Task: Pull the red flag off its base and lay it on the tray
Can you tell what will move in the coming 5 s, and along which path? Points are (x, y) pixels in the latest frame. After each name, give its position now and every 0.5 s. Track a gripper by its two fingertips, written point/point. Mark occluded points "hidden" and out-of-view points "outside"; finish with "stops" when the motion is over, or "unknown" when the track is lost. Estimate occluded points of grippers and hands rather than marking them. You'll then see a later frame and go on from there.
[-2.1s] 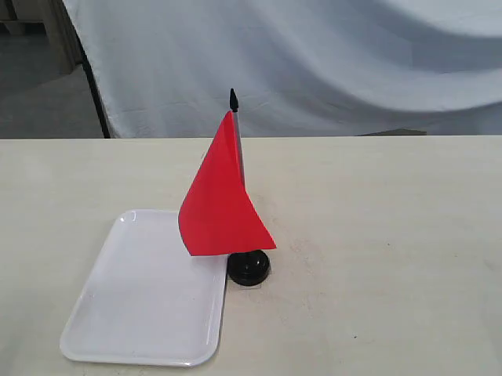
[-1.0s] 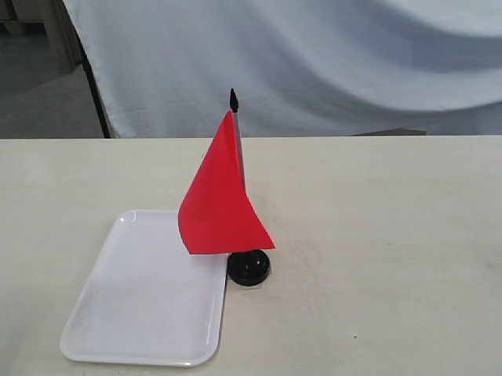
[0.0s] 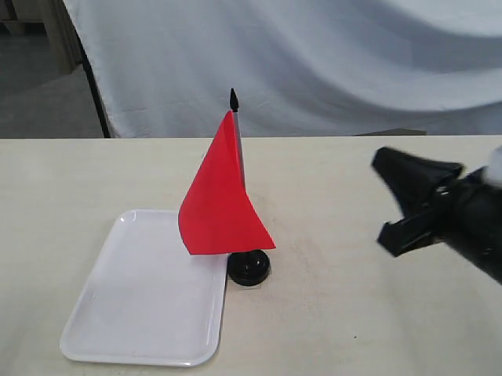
red flag on a pole: (224, 197) (224, 197) (224, 197) (220, 193) (209, 183) (197, 172) (168, 200) (144, 243) (150, 251) (154, 239) (155, 232)
robot's right gripper: (365, 165)/(365, 165) (283, 244)/(285, 242) (256, 268)/(286, 224) (203, 248)/(238, 199) (222, 216)/(223, 214) (204, 158)/(206, 158) (143, 231)/(145, 231) (144, 276)/(146, 276) (134, 274)/(155, 275) (113, 269)/(157, 271) (117, 272)/(117, 272)

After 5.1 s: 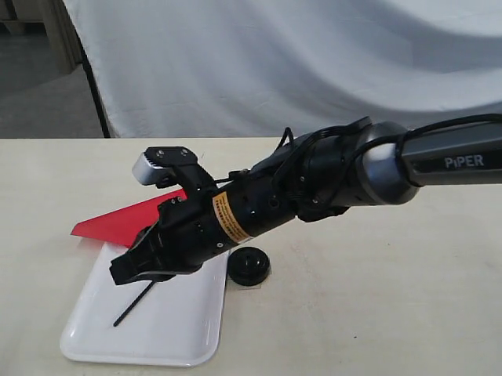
robot's right gripper: (115, 276)/(116, 275) (204, 236)/(204, 236) (425, 225)/(425, 225) outside outside outside outside outside outside stops

